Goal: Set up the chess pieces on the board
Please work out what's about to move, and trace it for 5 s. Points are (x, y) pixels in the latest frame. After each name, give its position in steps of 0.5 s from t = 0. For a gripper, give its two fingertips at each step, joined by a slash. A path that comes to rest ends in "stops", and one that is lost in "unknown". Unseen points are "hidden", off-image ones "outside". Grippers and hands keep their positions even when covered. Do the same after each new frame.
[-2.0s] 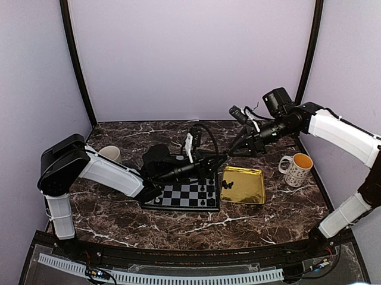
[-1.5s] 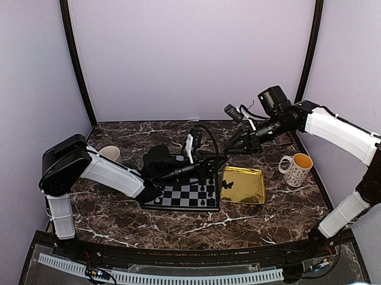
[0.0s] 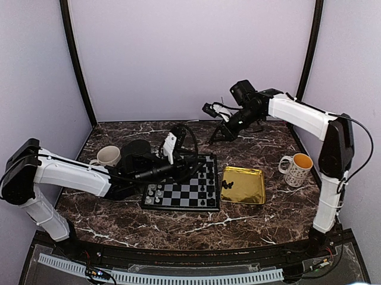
black chess rook: (211, 142) (212, 155) (212, 157) (212, 157) (212, 157) hidden hidden hidden hidden hidden hidden
robot's left gripper: (197, 154)/(205, 161) (180, 151)/(190, 158) (181, 156)/(190, 163) (181, 156)/(190, 163) (180, 156)/(190, 163) (180, 156)/(189, 164) stops
robot's right gripper: (212, 140)/(212, 139) (212, 153)/(213, 152) (214, 157)/(215, 157) (213, 161)/(213, 160) (220, 158)/(220, 157) (219, 183)/(219, 182) (214, 185)/(214, 184) (212, 186)/(212, 185) (209, 186)/(210, 185) (209, 187)/(210, 185) (211, 188)/(212, 186)

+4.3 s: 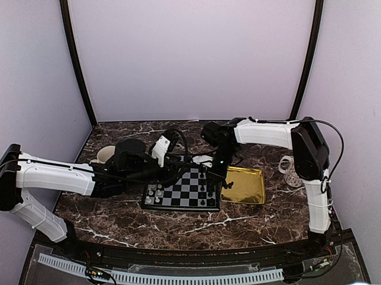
black chess pawn: (230, 185) (230, 185) (230, 185) (230, 185) (230, 185) (230, 185) (230, 185) hidden hidden hidden (236, 172)
robot's left gripper: (180, 158)/(190, 166) (181, 159)/(190, 166) (181, 159)/(190, 166) (181, 159)/(190, 166) (183, 159)/(192, 167) (220, 158)/(227, 164) (232, 178)/(238, 183) (230, 180)/(235, 185) (228, 182)/(232, 187) (230, 184)/(232, 186) (232, 178)/(234, 180)
robot's right gripper: (209, 187)/(209, 185) (211, 188)/(212, 186) (211, 189)/(211, 186) (209, 186)/(210, 182) (229, 168)/(231, 163) (261, 167)/(265, 163) (262, 165)/(266, 161) (261, 165)/(266, 162) (261, 166)/(265, 162) (261, 167)/(265, 163) (262, 149)/(267, 146)

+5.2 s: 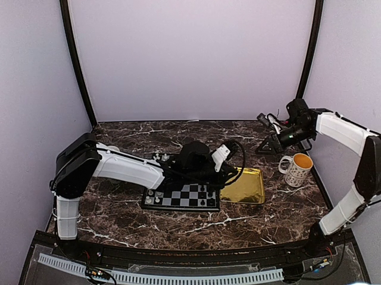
black chess pawn: (236, 172) (238, 170) (239, 168) (239, 168) (240, 168) (234, 163) (221, 151) (202, 159) stops
robot's left gripper: (234, 170)/(236, 173) (235, 168)/(237, 170) (236, 168)/(238, 170) (236, 167)/(238, 170) (235, 167)/(238, 172) (209, 150)/(225, 169) (168, 141)/(190, 154) (153, 148)/(175, 157) (151, 149)/(173, 158) stops
robot's right gripper: (256, 152)/(259, 150) (246, 164)/(246, 166) (240, 165)/(240, 167) (237, 166)/(237, 168) (237, 166)/(237, 167) (236, 162)/(236, 162) (221, 138)/(222, 138) (202, 160)/(202, 158) (201, 162)/(202, 161) stops

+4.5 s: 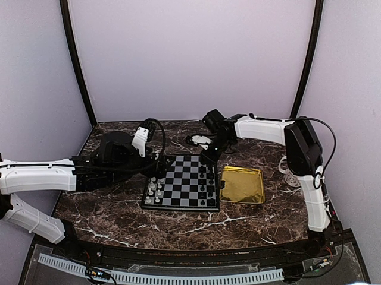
black chess pawn: (223, 185) (223, 185) (223, 185) (223, 185) (223, 185) (223, 185) (224, 187) (227, 193) stops
robot's left gripper: (152, 150)/(174, 158) (152, 152)/(174, 160) (157, 154)/(178, 164) (181, 167)/(193, 177) (183, 170)/(194, 179) (182, 172)/(194, 180) stops
robot's right gripper: (202, 164)/(203, 162) (201, 163)/(203, 161) (207, 153)/(211, 149) (235, 177)/(235, 170) (230, 182)/(229, 174) (226, 185)/(224, 178) (226, 190)/(224, 183) (235, 197)/(233, 190) (235, 194)/(233, 186) (229, 193)/(228, 186) (229, 195)/(227, 188)

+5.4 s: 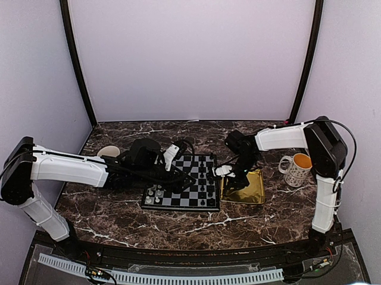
black chess pawn: (225, 191) (226, 187) (228, 183) (224, 167) (223, 161) (223, 161) (223, 160) (213, 157) (195, 170) (190, 183) (190, 186)
robot's left gripper: (183, 174)/(195, 182) (183, 174)/(195, 182) (184, 171)/(196, 179) (202, 164)/(211, 166) (216, 161)/(223, 160) (219, 162)/(224, 161) (223, 159)/(224, 159) (212, 157)/(213, 157) (193, 166)/(194, 167) (190, 180)/(192, 182) (182, 175)/(191, 181)
robot's right gripper: (227, 195)/(225, 189) (231, 195)/(230, 191) (232, 192)/(232, 188) (227, 168)/(228, 164) (225, 164)/(226, 161) (224, 164)/(225, 161) (224, 165)/(225, 162) (231, 160)/(233, 152) (229, 150)/(239, 132) (226, 153)/(234, 139) (225, 151)/(230, 139)

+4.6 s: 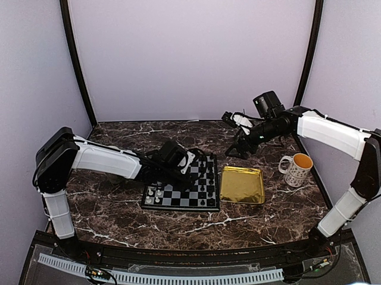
black chess pawn: (190, 186) (190, 186) (190, 186) (190, 186) (190, 186) (190, 185) (195, 172) (200, 166) stops
robot's left gripper: (188, 180)/(193, 183) (177, 160)/(188, 167) (142, 130)/(155, 134) (139, 133)/(151, 136) stops
robot's right gripper: (226, 154)/(234, 141) (220, 155)/(225, 144) (194, 179)/(196, 169) (188, 188)/(191, 178) (189, 186)/(190, 182) (189, 188)/(190, 184) (190, 178)/(191, 175) (205, 160)/(206, 158) (206, 158)/(208, 156) (211, 161)/(212, 159) (210, 163)/(212, 161)

